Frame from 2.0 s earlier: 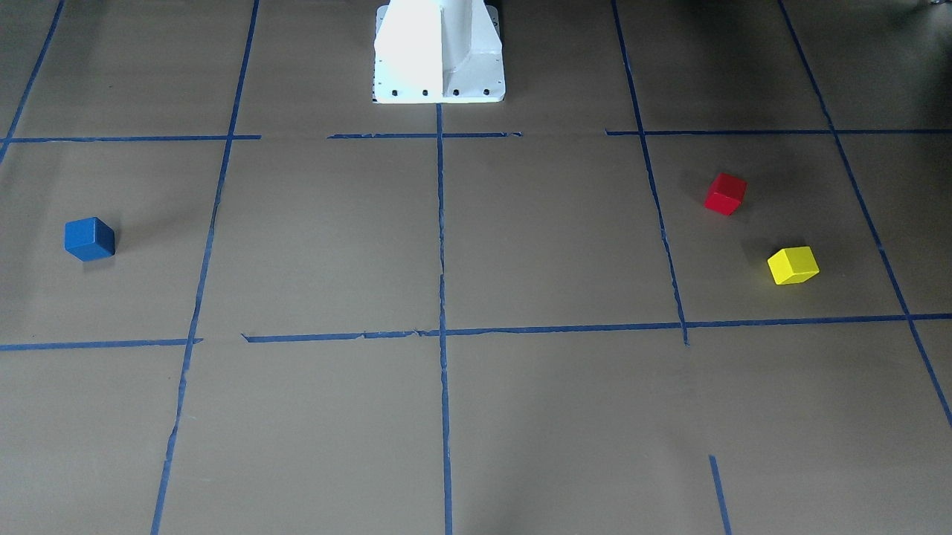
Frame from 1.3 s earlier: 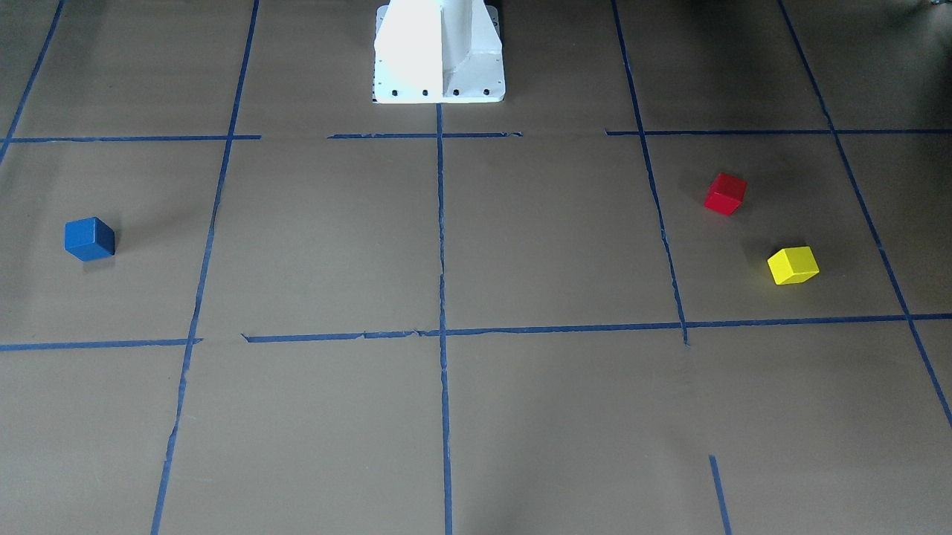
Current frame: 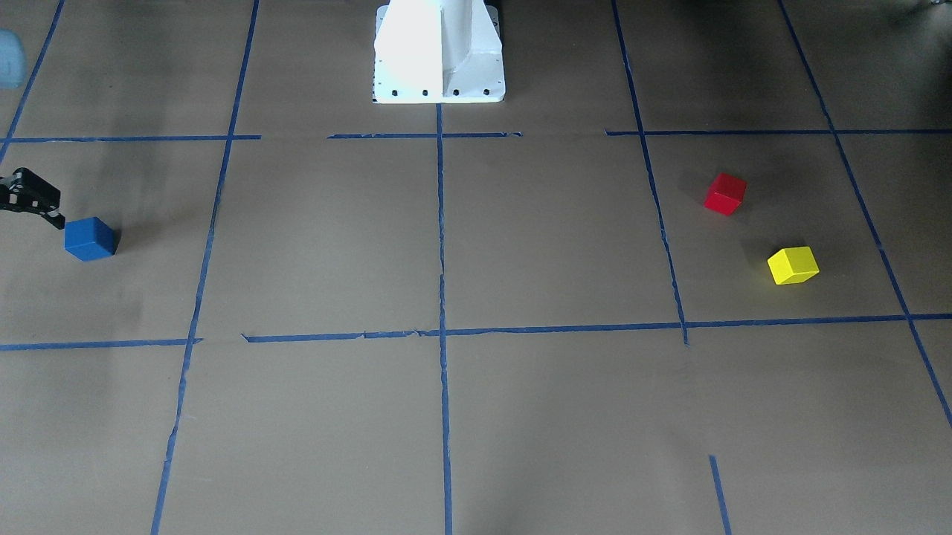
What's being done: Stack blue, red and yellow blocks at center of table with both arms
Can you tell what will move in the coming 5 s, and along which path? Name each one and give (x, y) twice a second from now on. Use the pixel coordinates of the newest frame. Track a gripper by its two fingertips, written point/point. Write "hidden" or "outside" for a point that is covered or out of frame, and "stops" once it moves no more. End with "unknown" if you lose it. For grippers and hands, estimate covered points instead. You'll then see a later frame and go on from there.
blue block: (89, 239) (89, 239) (89, 239) (98, 243) (125, 254) (188, 261) (331, 259) (404, 252) hidden hidden hidden
robot's right gripper: (65, 225)/(4, 239) (92, 224)/(34, 237) (103, 229)/(48, 242) (111, 238)/(60, 251) (113, 246)/(81, 254) (201, 270)/(168, 277) (344, 266)/(312, 269) (432, 260)/(400, 261) (450, 259)/(419, 258) stops

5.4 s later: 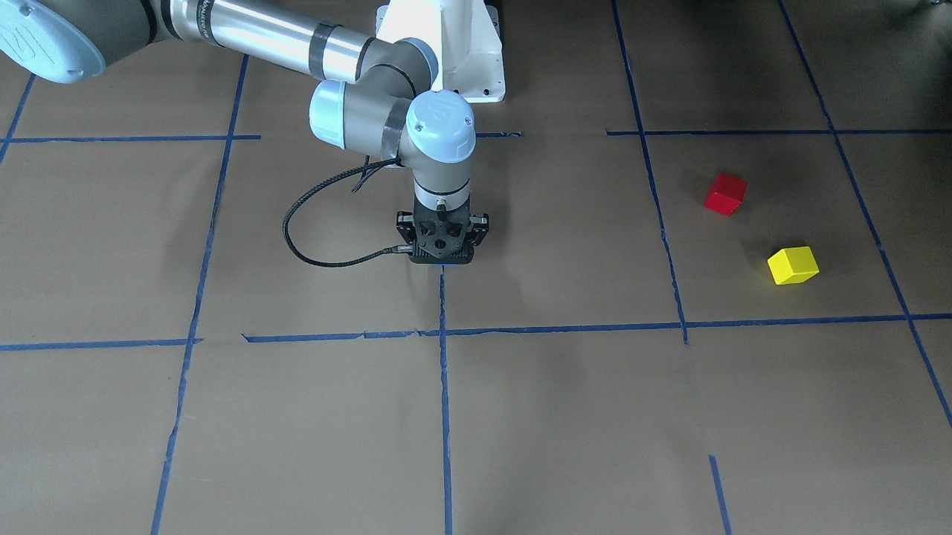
red block: (726, 195) (726, 195) (726, 195) (726, 195) (726, 195) (726, 195) (726, 195) (726, 195) (726, 195) (719, 191) (708, 184)
robot's left gripper: outside outside outside outside/(925, 206) (862, 206)/(805, 184) (790, 199)/(738, 178) (768, 204)/(720, 186) (755, 203)/(709, 183) (749, 208)/(704, 189) (741, 211)/(709, 198) (728, 199)/(700, 188)
robot's right gripper: (456, 257)/(426, 256) (470, 251)/(418, 251) (444, 257)/(386, 259) (270, 290)/(201, 302) (31, 276)/outside outside outside stops

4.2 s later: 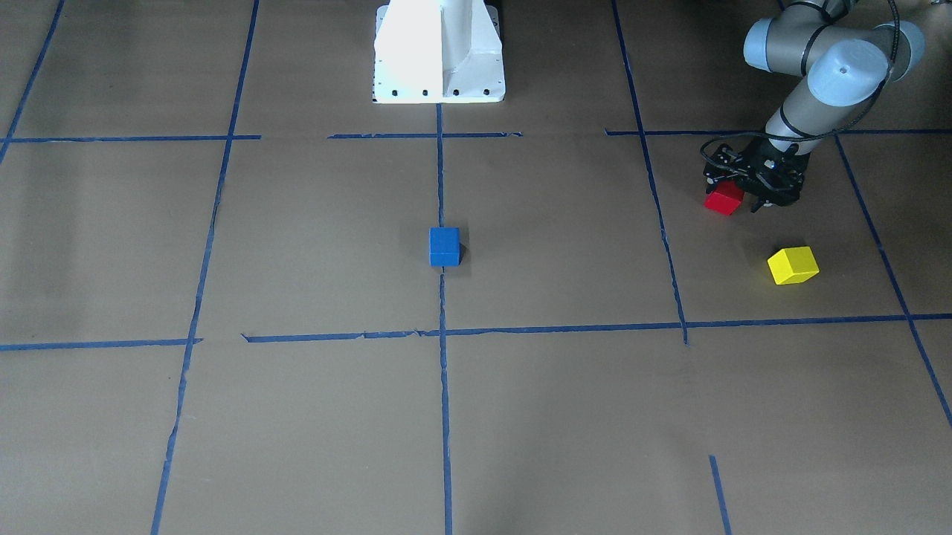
red block: (726, 195) (715, 188) (704, 181) (625, 181) (522, 204) (468, 215) (441, 220) (442, 222) (443, 224) stops
robot's left gripper: (749, 211)/(704, 192) (736, 209)/(709, 198) (714, 193)/(684, 184) (637, 193)/(603, 188) (525, 222)/(490, 223) (460, 227)/(426, 228) (453, 233)/(420, 234) (455, 237)/(422, 238) (457, 239)/(424, 240) stops

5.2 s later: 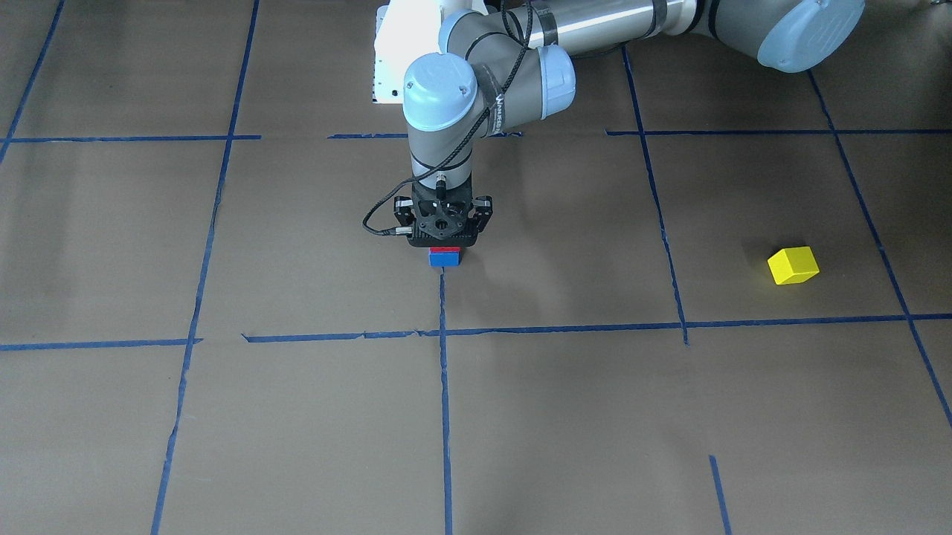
robot's left gripper: (457, 247)/(425, 248) (459, 247)/(420, 246) (468, 240)/(411, 238) (550, 248)/(492, 240) (702, 277)/(644, 274) (846, 265)/(792, 268) (856, 256)/(809, 261) (816, 263)/(772, 269) (802, 260)/(758, 265) (795, 253)/(752, 257) (817, 257)/(773, 261)

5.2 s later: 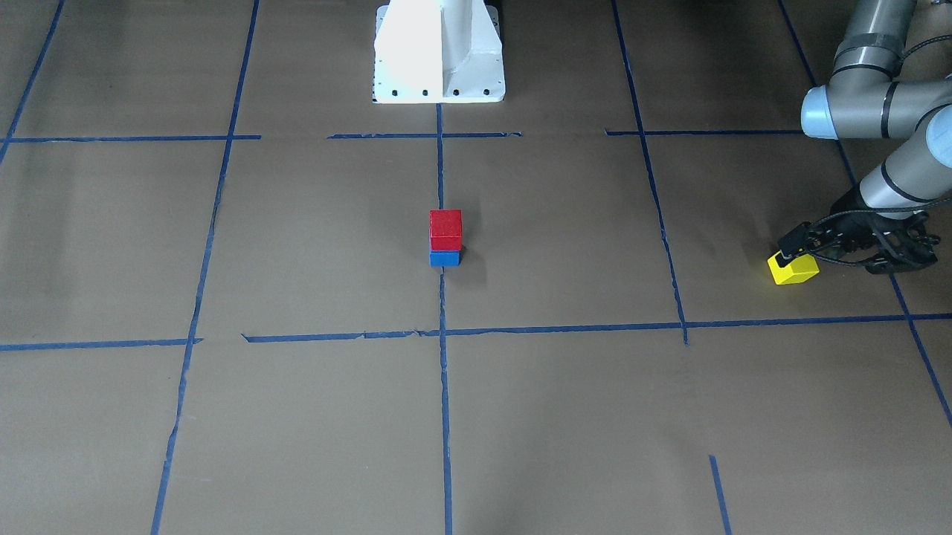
yellow block: (793, 265) (793, 265) (793, 265) (778, 268) (733, 277) (639, 257) (519, 220) (462, 213) (451, 211) stops
robot's left gripper: (822, 260)/(778, 264) (826, 266)/(781, 272) (811, 269)/(769, 273) (799, 272)/(772, 275) (753, 288)/(722, 287) (650, 267)/(616, 266) (535, 229)/(500, 229) (471, 223)/(437, 225) (461, 221)/(427, 223) stops

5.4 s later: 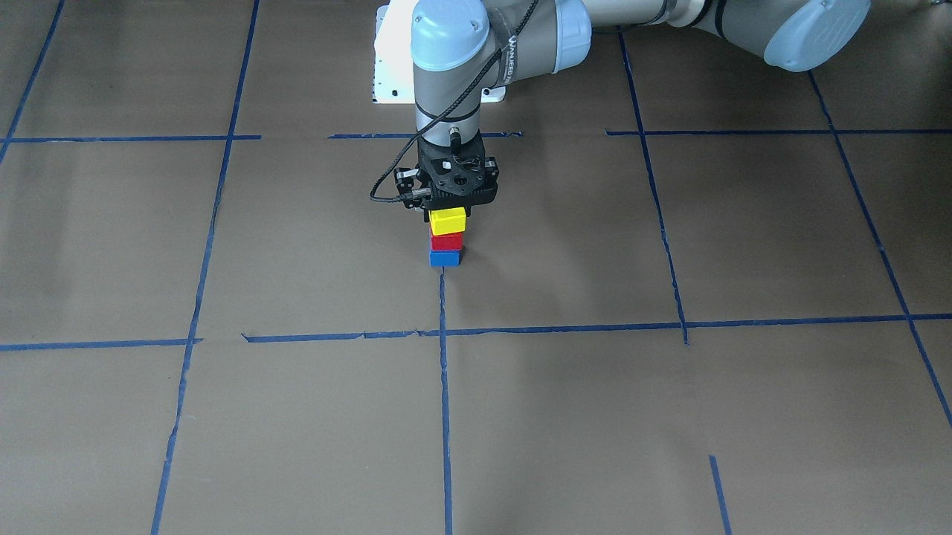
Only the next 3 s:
robot's left gripper: (463, 218)/(423, 223) (476, 210)/(417, 215) (573, 216)/(512, 213) (788, 245)/(722, 231) outside/(944, 209) outside outside

